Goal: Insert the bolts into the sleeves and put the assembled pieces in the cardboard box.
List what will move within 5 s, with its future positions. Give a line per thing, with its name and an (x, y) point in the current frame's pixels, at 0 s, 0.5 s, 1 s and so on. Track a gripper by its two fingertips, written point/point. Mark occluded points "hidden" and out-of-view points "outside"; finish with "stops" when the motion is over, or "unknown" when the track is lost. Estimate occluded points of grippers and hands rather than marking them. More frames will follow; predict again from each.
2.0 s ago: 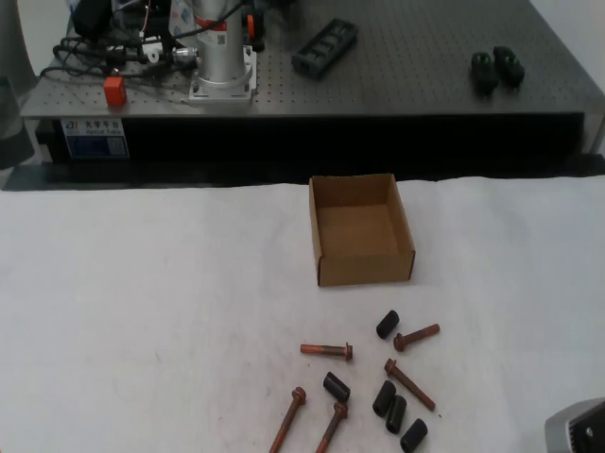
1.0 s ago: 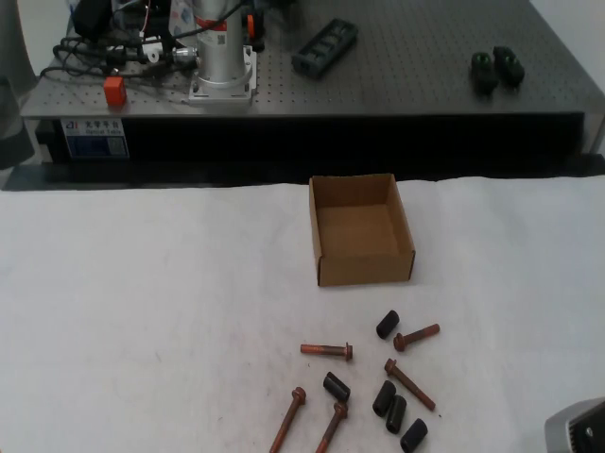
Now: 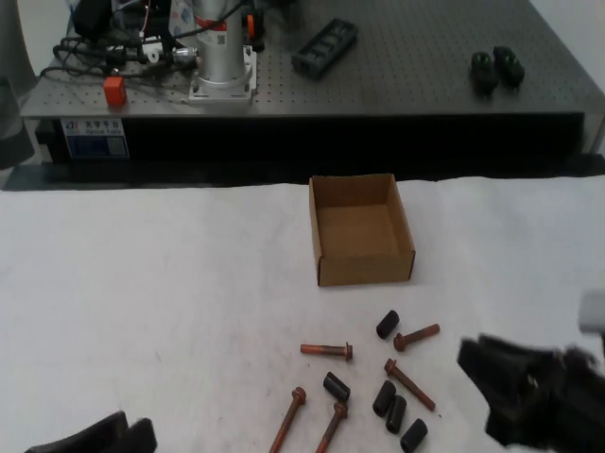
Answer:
rusty bolt: (409, 384) (409, 384) (409, 384) (443, 318) (476, 251) (542, 233) (564, 231) (566, 231) (543, 214) (485, 170) (427, 126)
black sleeve: (384, 397) (384, 397) (384, 397) (384, 397) (384, 397) (384, 397) (384, 397) (385, 399) (384, 381) (378, 328) (373, 276)
black sleeve: (396, 413) (396, 413) (396, 413) (396, 413) (396, 413) (396, 413) (396, 413) (400, 417) (406, 421) stops
left gripper: (122, 415)/(149, 424) (148, 417)/(180, 428) (154, 423)/(185, 435) (224, 425)/(251, 440) (293, 426)/(318, 445) (327, 415)/(360, 422) (354, 378)/(380, 391) (368, 385)/(392, 401) (376, 383)/(395, 397) (377, 334)/(391, 348) (378, 285)/(387, 298)
right gripper: (462, 352)/(482, 340) (398, 346)/(428, 339) (394, 394)/(422, 379) (431, 324)/(452, 312) (468, 255)/(482, 245) (533, 235)/(544, 224) (553, 232)/(563, 221) (554, 232)/(564, 221) (530, 215)/(540, 203) (472, 172)/(480, 158) (413, 129)/(419, 114)

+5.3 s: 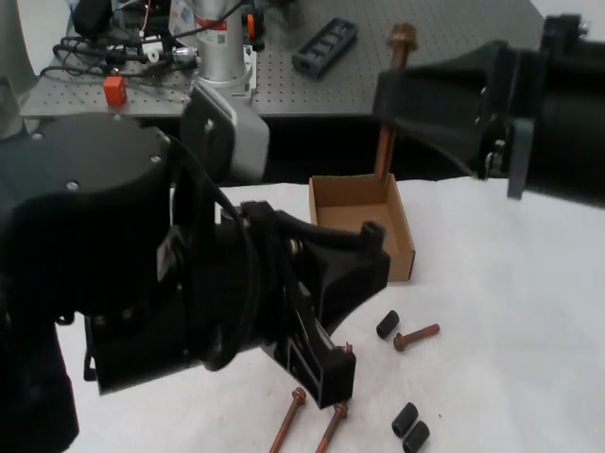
rusty bolt: (392, 100) (385, 118) (377, 135) (375, 167) (349, 210) (370, 196) (382, 228) (385, 243) hidden hidden hidden
black sleeve: (370, 244) (367, 237) (365, 229) (363, 231) (350, 207) hidden (384, 234) (385, 240) (386, 242) (386, 242) hidden
left gripper: (378, 256)/(385, 268) (377, 248)/(383, 261) (376, 241)/(381, 254) (371, 242)/(376, 255) (357, 216)/(362, 229) (368, 188)/(379, 196) (374, 221)/(390, 225) (360, 222)/(386, 224) (247, 189)/(277, 193) (155, 218)/(180, 224) (140, 322)/(154, 327)
right gripper: (378, 104)/(383, 87) (370, 122)/(375, 106) (363, 141)/(367, 125) (361, 177)/(364, 158) (419, 124)/(424, 101) (505, 146)/(509, 125) (533, 167)/(538, 146) (506, 221)/(511, 204) (455, 298)/(458, 276) (420, 350)/(420, 323) (414, 355)/(416, 331)

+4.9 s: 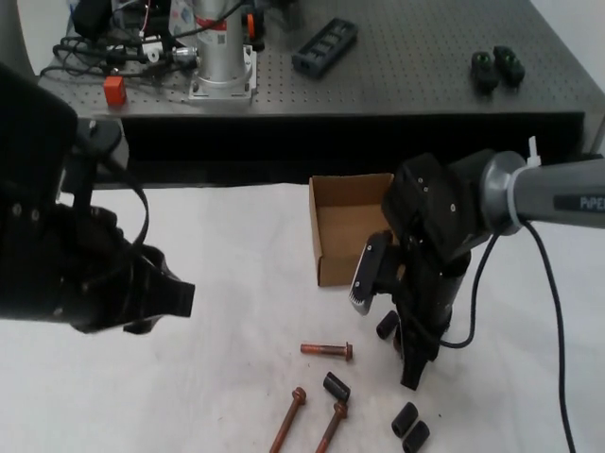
rusty bolt: (416, 337) (415, 339) (472, 329) (509, 343) (496, 295) (483, 246) (454, 225) (422, 210) (396, 197) (397, 193) (362, 159)
black sleeve: (388, 324) (379, 316) (374, 312) (374, 312) (365, 274) (355, 235) (361, 237) (370, 249) (377, 256) (376, 243) (364, 144)
left gripper: (135, 321)/(149, 327) (159, 326)/(175, 330) (301, 308)/(326, 311) (365, 293)/(387, 305) (355, 264)/(375, 274) (346, 236)/(364, 244) (355, 240)/(368, 248) (368, 251)/(376, 261) (378, 258)/(383, 270) (376, 246)/(381, 259) (362, 149)/(369, 160)
right gripper: (416, 359)/(414, 330) (408, 343)/(422, 331) (464, 330)/(476, 321) (499, 341)/(510, 328) (486, 290)/(494, 278) (473, 240)/(479, 228) (445, 220)/(450, 207) (413, 206)/(419, 193) (389, 195)/(396, 180) (396, 195)/(404, 174) (498, 127)/(510, 104)

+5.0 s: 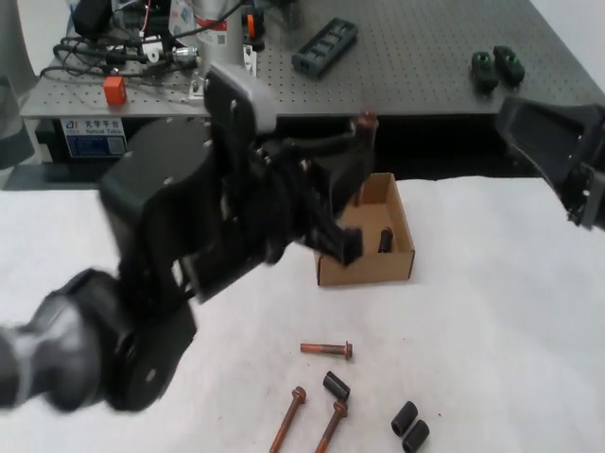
rusty bolt: (362, 159) (366, 185) (370, 211) (374, 237) hidden hidden hidden hidden (374, 237) stops
rusty bolt: (287, 421) (287, 421) (287, 421) (287, 421) (287, 421) (287, 421) (287, 421) (287, 421) (294, 403) (328, 315) (362, 227)
rusty bolt: (331, 430) (331, 430) (331, 430) (331, 430) (334, 427) (337, 424) (340, 420) (343, 412) stops
black sleeve: (364, 144) (368, 174) (372, 203) (375, 232) hidden hidden hidden hidden (375, 232) stops
black sleeve: (337, 386) (337, 386) (337, 386) (337, 386) hidden hidden hidden (381, 311) (443, 347) (422, 377) (401, 407)
left gripper: (362, 149)/(369, 160) (344, 158)/(358, 166) (326, 166)/(347, 172) (308, 175)/(336, 178) (267, 234)/(291, 239) (226, 293)/(246, 299) (203, 353)/(222, 357) (250, 407)/(273, 406) (289, 414)/(307, 418) (328, 309)/(339, 315) (367, 204)/(372, 212)
right gripper: (498, 127)/(510, 104) (484, 182)/(501, 156) (470, 236)/(492, 208) (456, 291)/(483, 260) (413, 328)/(438, 303) (371, 366)/(393, 347) (342, 381)/(360, 367) (378, 325)/(391, 313) (442, 362)/(454, 349) (418, 398)/(428, 383) (395, 433)/(403, 417)

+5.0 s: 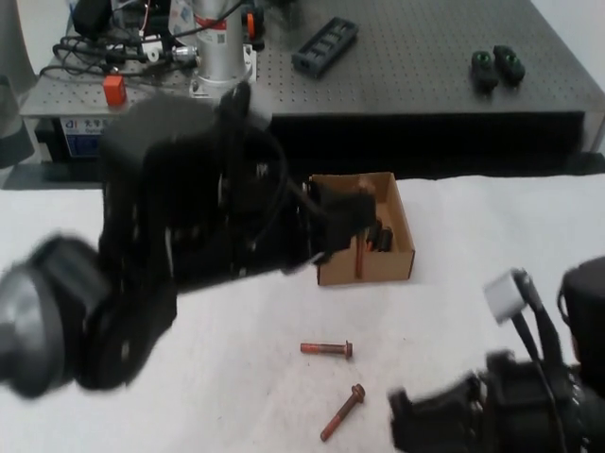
rusty bolt: (362, 227) (363, 225) (361, 214) (359, 204) (374, 240) (382, 203) hidden hidden hidden hidden (331, 247)
rusty bolt: (343, 412) (343, 412) (343, 412) (343, 412) (343, 412) (343, 412) (343, 412) (343, 412) (336, 406) (283, 382) (230, 361)
black sleeve: (401, 407) (370, 330) (366, 302) (361, 274) (373, 250) (381, 194) hidden hidden hidden hidden (330, 246)
left gripper: (367, 204)/(372, 212) (367, 199)/(372, 209) (365, 188)/(370, 198) (363, 176)/(369, 187) (379, 200)/(384, 216) (367, 232)/(373, 248) (344, 316)/(360, 321) (334, 394)/(358, 397) (331, 407)/(347, 416) (277, 379)/(289, 386) (224, 357)/(237, 364)
right gripper: (395, 433)/(403, 417) (362, 356)/(368, 341) (356, 327)/(362, 312) (351, 298)/(355, 284) (362, 264)/(367, 250) (369, 207)/(375, 195) (358, 195)/(362, 183) (356, 179)/(354, 161) (393, 138)/(385, 112) (428, 262)/(414, 236) (430, 419)/(410, 402)

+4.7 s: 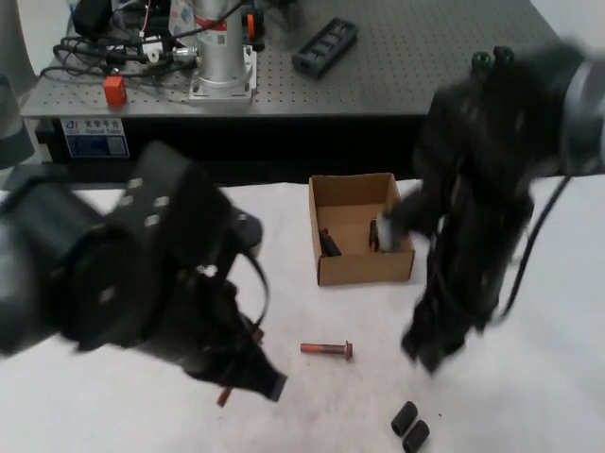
rusty bolt: (240, 367) (224, 358) (223, 362) (221, 367) (221, 368) (221, 368) (221, 368) (221, 368) (221, 368) (249, 348) (306, 244)
black sleeve: (405, 419) (405, 419) (400, 408) (395, 398) stops
black sleeve: (416, 437) (416, 437) (410, 424) (404, 410) (403, 408) (403, 409) (402, 411) (399, 414) (399, 415) (398, 404) (389, 365)
left gripper: (233, 360)/(245, 368) (218, 355)/(232, 361) (217, 359)/(230, 366) (216, 363)/(229, 370) (216, 364)/(229, 371) (216, 364)/(229, 370) (216, 363)/(229, 370) (216, 363)/(229, 370) (216, 363)/(229, 370) (247, 338)/(259, 345) (312, 220)/(318, 230)
right gripper: (429, 367)/(411, 345) (431, 451)/(409, 440) (414, 426)/(394, 404) (397, 400)/(378, 369) (400, 407)/(383, 375) (410, 424)/(394, 393) (413, 434)/(398, 404) (408, 435)/(394, 406) (405, 431)/(393, 406) (403, 416)/(392, 398) (388, 384)/(378, 369)

